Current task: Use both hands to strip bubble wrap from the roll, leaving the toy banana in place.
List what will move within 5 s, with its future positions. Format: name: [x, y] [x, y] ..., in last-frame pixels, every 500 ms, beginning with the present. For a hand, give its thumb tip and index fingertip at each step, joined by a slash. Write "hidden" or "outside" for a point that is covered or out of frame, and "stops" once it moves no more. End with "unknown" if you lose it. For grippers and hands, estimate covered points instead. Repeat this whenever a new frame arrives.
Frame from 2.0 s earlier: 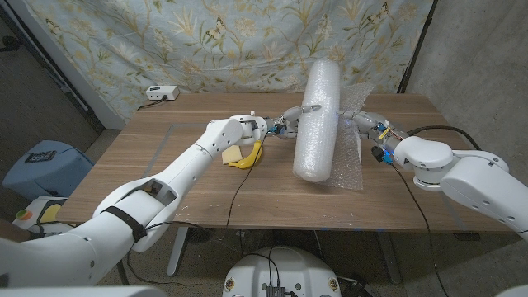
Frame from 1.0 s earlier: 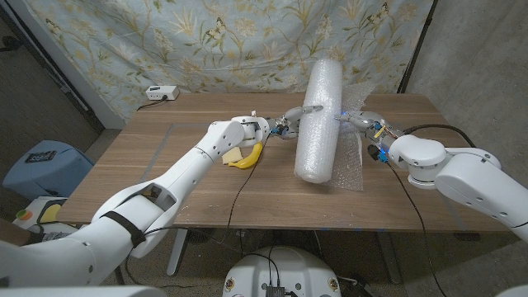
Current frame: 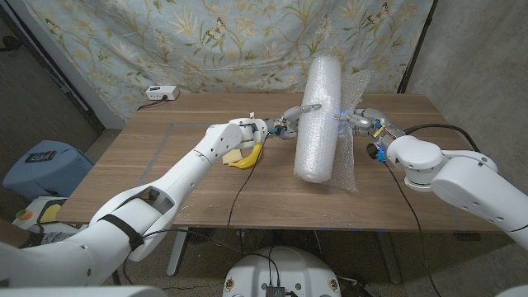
right robot hand: [335, 118]/[339, 113] [337, 118]/[340, 114] [339, 117]/[340, 116] [341, 119]/[341, 116] [343, 120]/[343, 116] [346, 120]/[346, 117] [348, 120]/[348, 117] [351, 119]/[351, 116] [355, 118]/[356, 114] [358, 118]/[359, 114] [360, 118]/[361, 115]

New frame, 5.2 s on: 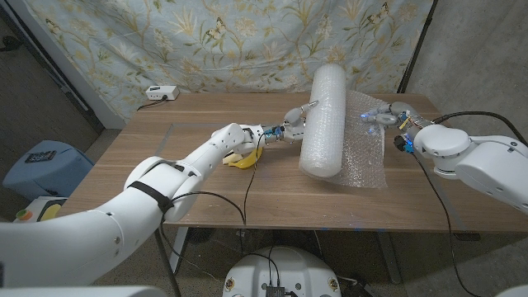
bubble wrap roll: [324, 121] [323, 119] [322, 117] [322, 116] [321, 116] [320, 114] [320, 113] [318, 111] stops
left robot hand: [318, 102]/[326, 123] [316, 100]/[325, 120] [313, 96]/[324, 118] [312, 96]/[323, 117] [311, 96]/[323, 116] [310, 95]/[322, 116] [310, 95]/[321, 114] [309, 94]/[320, 113] stops
right robot hand: [361, 118]/[361, 115] [364, 118]/[364, 115] [367, 117]/[368, 114] [369, 117]/[369, 114] [369, 119]/[368, 116] [369, 119]/[368, 117] [369, 120]/[369, 117] [368, 121]/[368, 118] [369, 122]/[369, 119] [370, 122]/[370, 119] [373, 122]/[373, 119]

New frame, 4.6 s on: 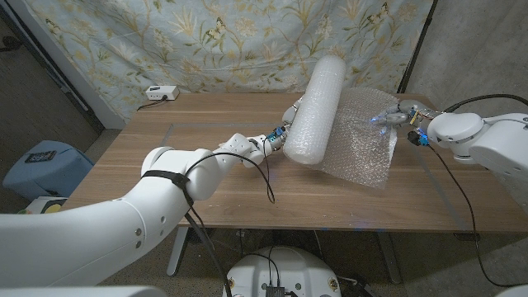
bubble wrap roll: [315, 111] [315, 111] [314, 111] [313, 110] [311, 110] [307, 113] [303, 118] [301, 120] [299, 119] [295, 117] [293, 117]
left robot hand: [306, 95]/[317, 113] [305, 95]/[316, 113] [304, 95]/[316, 113] [303, 95]/[315, 113] [300, 95]/[312, 113] [295, 99]/[307, 117] [290, 106]/[303, 122] [288, 108]/[301, 124] [287, 106]/[300, 123] [283, 104]/[297, 121] [281, 103]/[294, 121]
right robot hand: [370, 122]/[370, 119] [374, 122]/[374, 119] [377, 123]/[377, 119] [380, 123]/[381, 120] [382, 124]/[383, 120] [381, 126]/[382, 123] [379, 129]/[380, 125] stops

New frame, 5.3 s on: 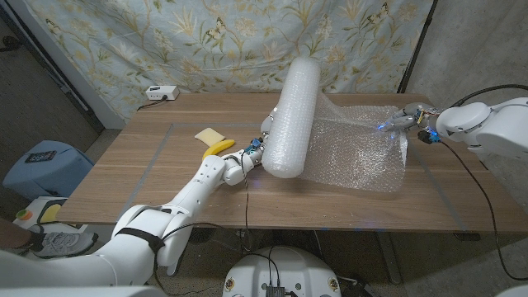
bubble wrap roll: [292, 118] [290, 117] [287, 118] [285, 118] [283, 120] [280, 120] [275, 121] [271, 121] [267, 121] [264, 120] [262, 119]
left robot hand: [280, 104]/[293, 121] [278, 103]/[291, 120] [276, 104]/[289, 121] [275, 104]/[287, 121] [272, 105]/[285, 122] [269, 105]/[281, 123] [265, 106]/[277, 124] [260, 106]/[273, 124] [256, 107]/[268, 124] [254, 106]/[266, 123] [251, 104]/[264, 122]
right robot hand: [378, 129]/[379, 125] [379, 129]/[380, 125] [381, 128]/[382, 125] [383, 128]/[384, 125] [385, 128]/[386, 124] [387, 127]/[387, 124] [385, 128]/[386, 124] [384, 126]/[385, 123] [384, 124]/[385, 122] [385, 122]/[386, 119] [387, 121]/[387, 117]

